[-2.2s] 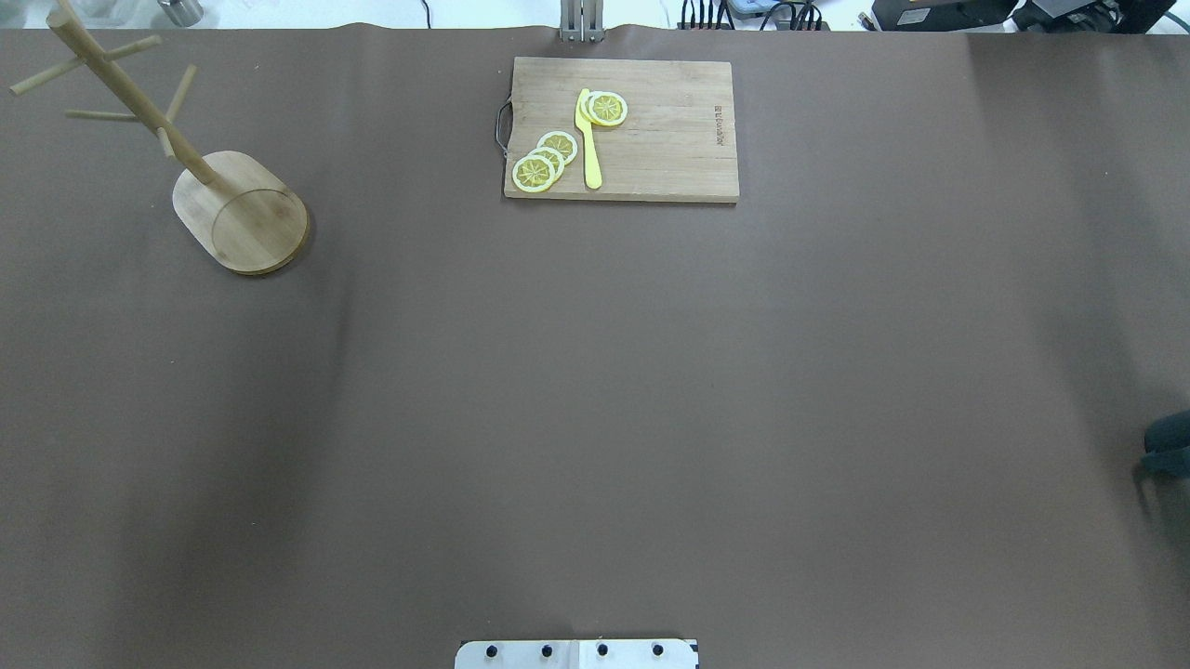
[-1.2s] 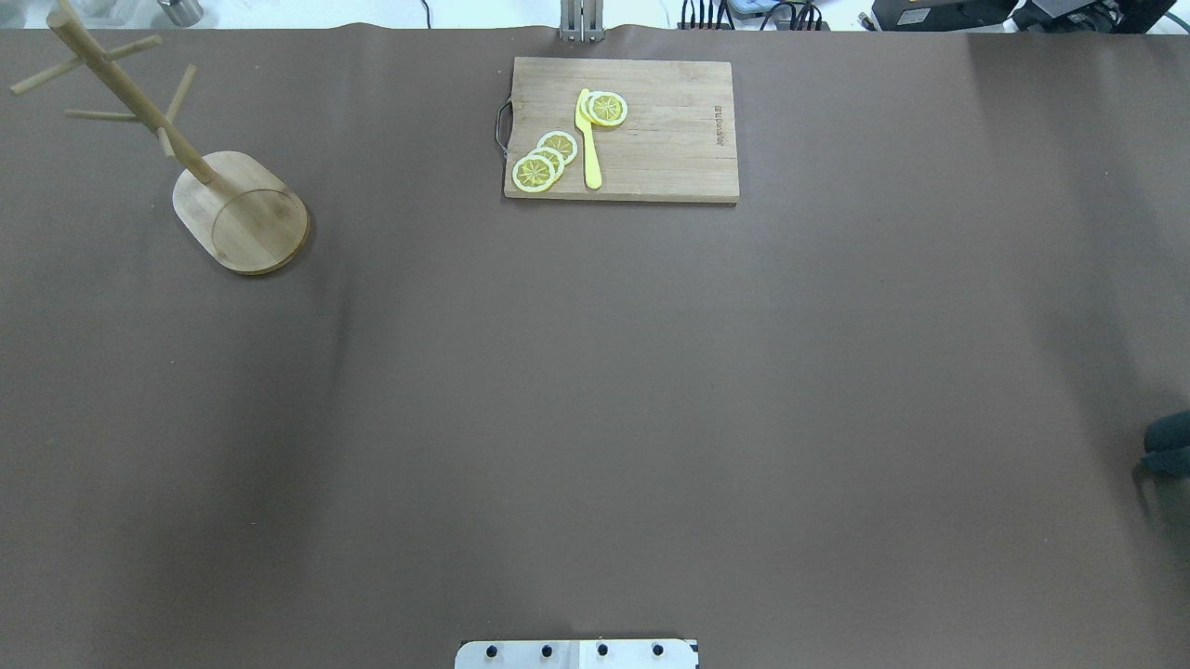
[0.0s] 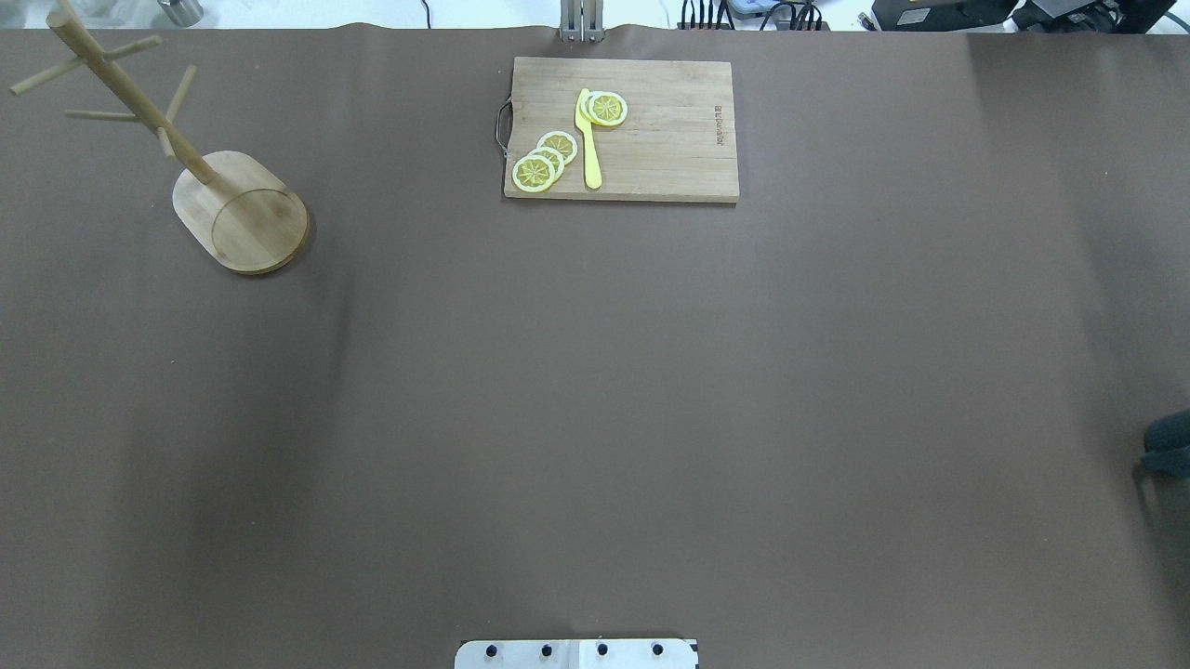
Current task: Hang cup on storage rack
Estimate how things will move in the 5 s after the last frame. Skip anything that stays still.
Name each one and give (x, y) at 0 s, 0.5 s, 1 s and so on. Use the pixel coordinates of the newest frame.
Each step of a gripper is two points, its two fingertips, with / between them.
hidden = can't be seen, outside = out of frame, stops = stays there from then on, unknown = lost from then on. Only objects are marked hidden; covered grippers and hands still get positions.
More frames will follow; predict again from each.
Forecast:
blue mug with yellow interior: (1173, 444) (1173, 444) (1173, 444) (1174, 445) (1169, 424) (1147, 343) (1092, 270) (986, 252) (862, 255) (744, 286) (636, 316)
robot's right gripper: outside outside outside outside outside outside (1145, 267)/(1148, 269) (1048, 254)/(1051, 256) (902, 271)/(905, 273) (770, 305)/(772, 308) (656, 339)/(658, 342)

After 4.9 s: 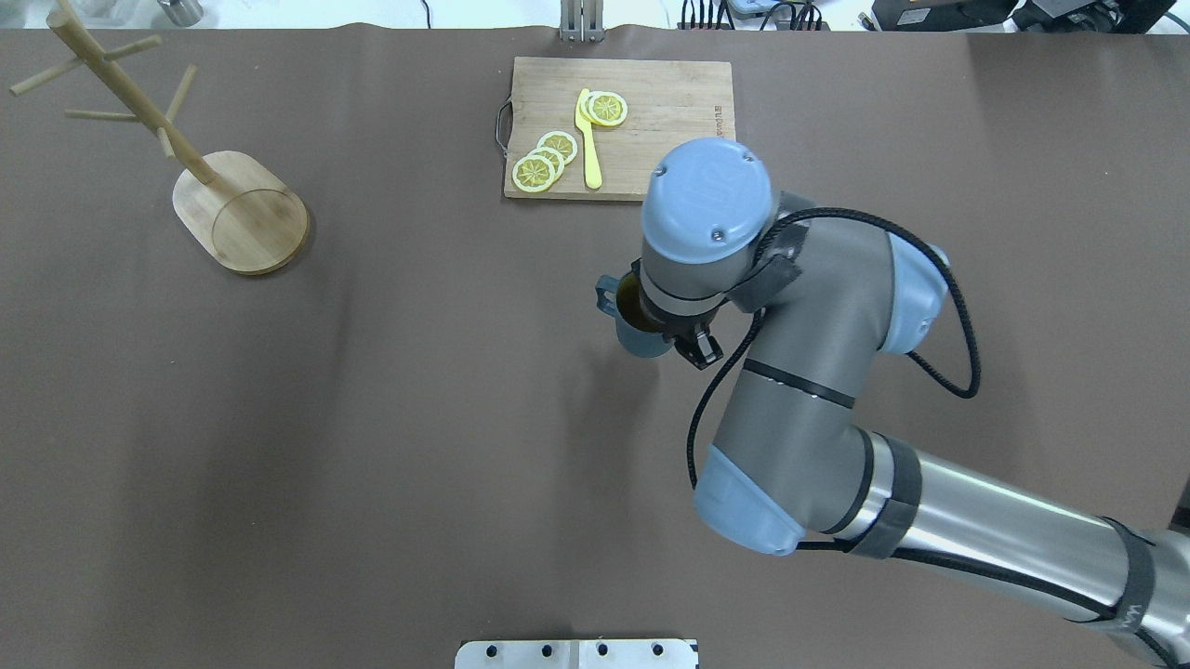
blue mug with yellow interior: (643, 310) (597, 348) (576, 350) stops
robot's left gripper: outside outside outside outside outside outside outside outside/(7, 244) (99, 240)/(133, 284) (199, 239)/(233, 284) (345, 258)/(388, 299)
robot's right gripper: (670, 333)/(672, 336) (618, 372)/(620, 375) (596, 370)/(598, 373) (588, 359)/(600, 374) (593, 297)/(640, 346) (687, 254)/(754, 304) (850, 209)/(926, 242) (1046, 211)/(1132, 225) outside outside outside

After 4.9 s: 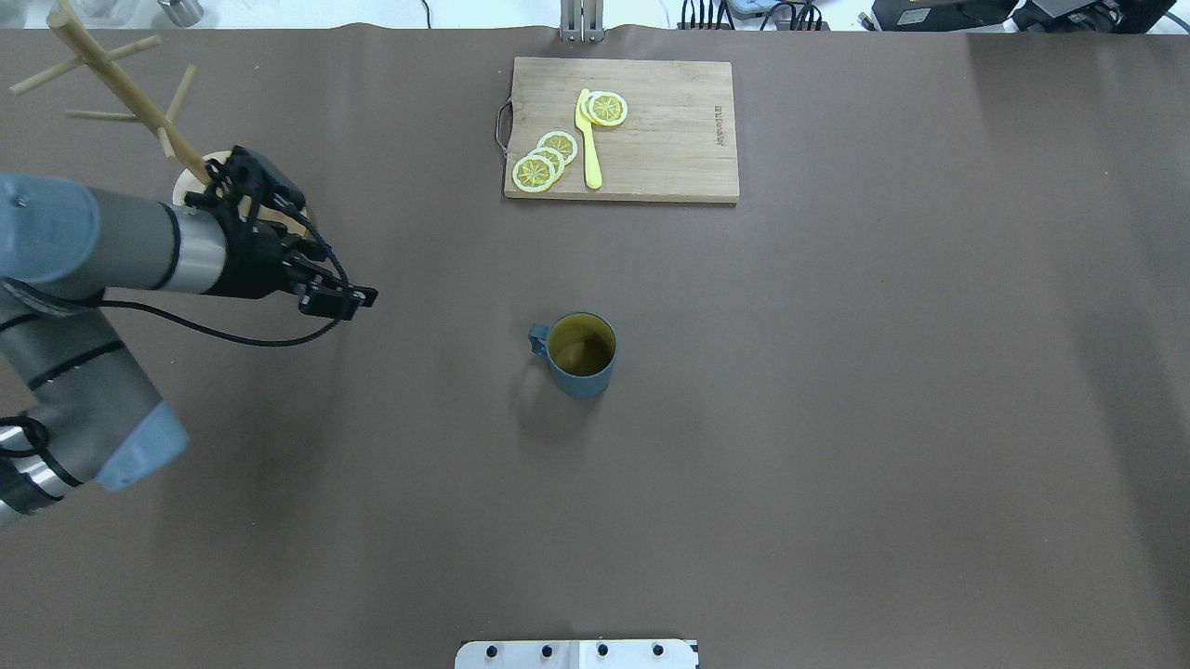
robot's left gripper: (325, 254)/(367, 295) (423, 289)/(468, 328) (471, 335)/(515, 373) (498, 343)/(537, 376) (515, 344)/(543, 368) (521, 335)/(545, 354) (523, 326)/(545, 343) (528, 327)/(548, 342) (534, 332)/(540, 337) (541, 329)/(544, 331) (547, 320)/(550, 322)

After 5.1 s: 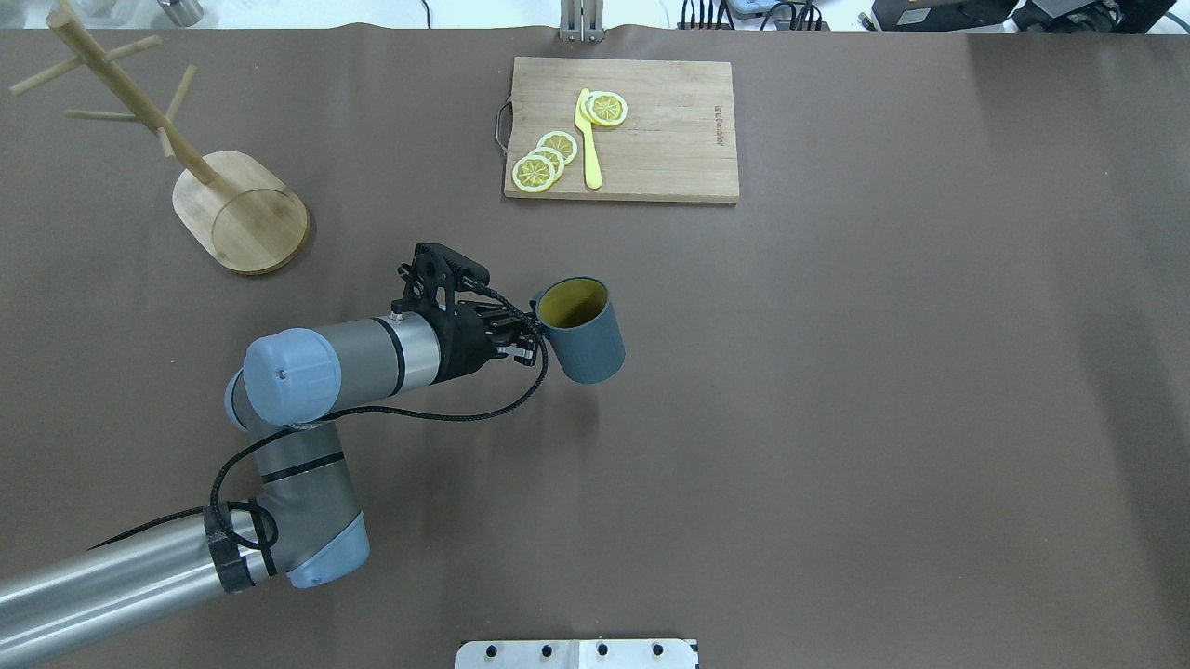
blue mug with yellow interior: (578, 329) (587, 277) (563, 211) (490, 123) (396, 60) (304, 32) (238, 28) (208, 40) (188, 47) (171, 50) (154, 54)
robot's left gripper: (548, 318)/(551, 319) (560, 291)/(563, 291) (558, 258)/(560, 256) (516, 174)/(516, 170) (443, 119)/(441, 115) (353, 74)/(351, 70) (292, 74)/(290, 70) (267, 92)/(264, 88) (242, 104)/(239, 100) (219, 103)/(216, 99) (212, 107)/(209, 103)

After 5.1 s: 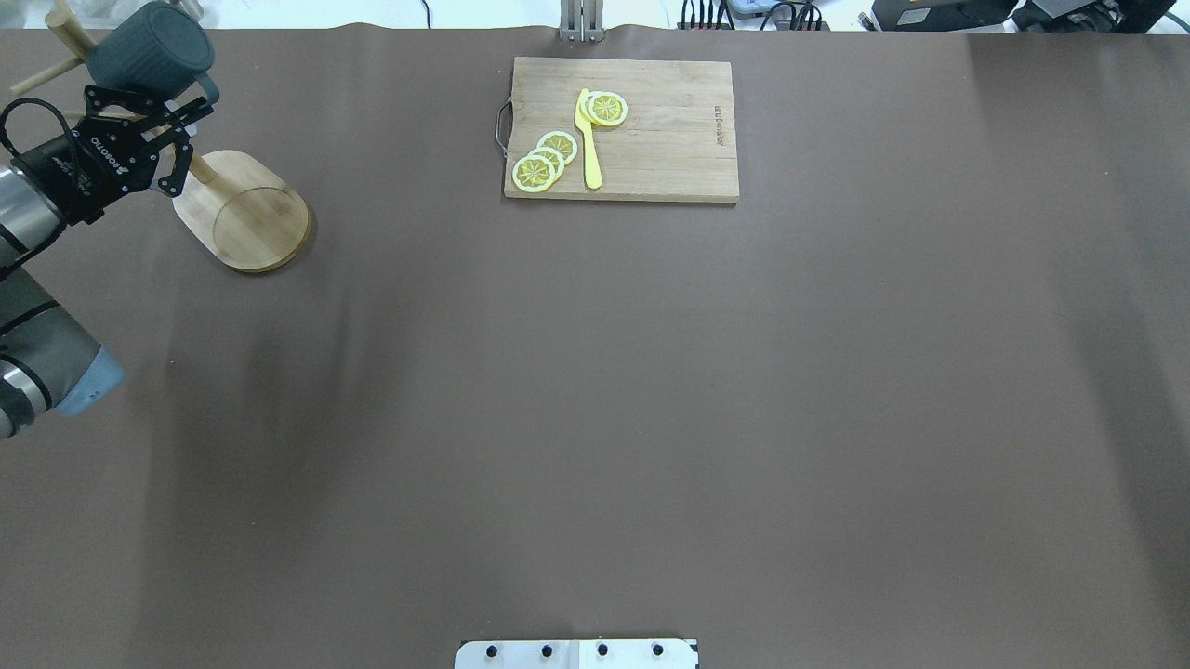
robot's left gripper: (211, 107)/(208, 103) (210, 110)/(207, 106) (225, 140)/(184, 85) (220, 156)/(165, 84) (203, 156)/(141, 78) (188, 164)/(121, 81) (198, 182)/(149, 121) (185, 202)/(170, 193) (149, 198)/(165, 235) (84, 167)/(126, 221) outside/(37, 193)

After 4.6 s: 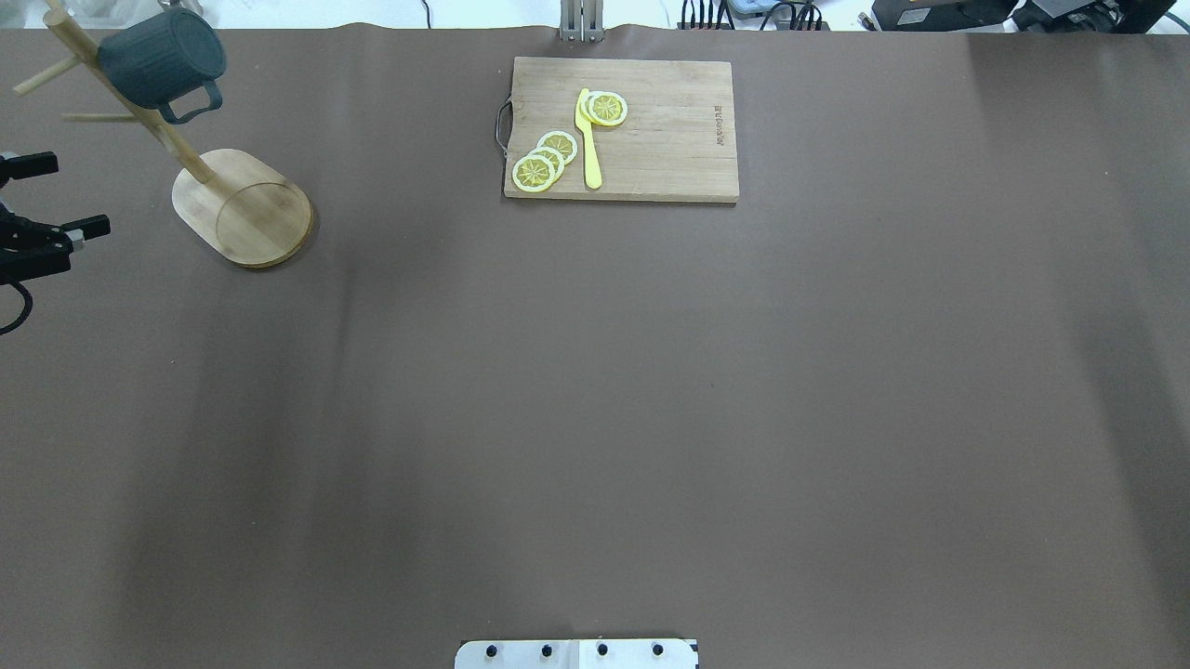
robot's left gripper: (56, 160)/(105, 219) outside/(11, 190) outside outside outside outside outside outside outside stops

